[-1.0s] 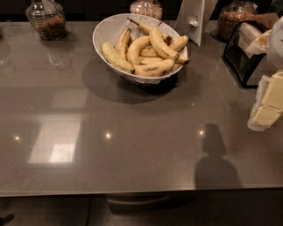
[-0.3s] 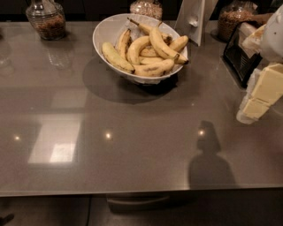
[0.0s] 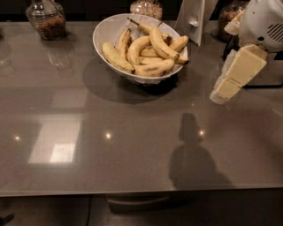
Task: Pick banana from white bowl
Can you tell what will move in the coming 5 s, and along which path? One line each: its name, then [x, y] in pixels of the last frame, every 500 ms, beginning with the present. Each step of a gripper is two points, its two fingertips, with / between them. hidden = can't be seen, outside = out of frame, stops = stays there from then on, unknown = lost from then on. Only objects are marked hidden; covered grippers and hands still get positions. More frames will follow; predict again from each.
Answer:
robot gripper: [220, 102]/[214, 98] [196, 74]/[191, 69] [185, 64]/[181, 58] [179, 61]/[177, 55] [169, 54]/[172, 46] [158, 48]/[168, 38] [152, 47]/[163, 37] [150, 48]/[162, 38] [150, 51]/[162, 41] [155, 54]/[165, 43] [158, 56]/[168, 45]

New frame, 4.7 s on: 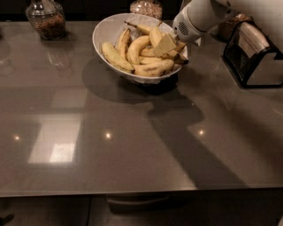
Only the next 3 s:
curved yellow banana: [164, 45] [164, 45] [164, 45] [161, 45] [153, 43] [151, 33] [150, 19]
robot gripper: [156, 54]/[167, 44] [159, 56]/[169, 46] [160, 57]/[168, 47] [157, 57]/[165, 48] [151, 57]/[158, 47] [149, 47]/[157, 37] [149, 33]/[157, 23]

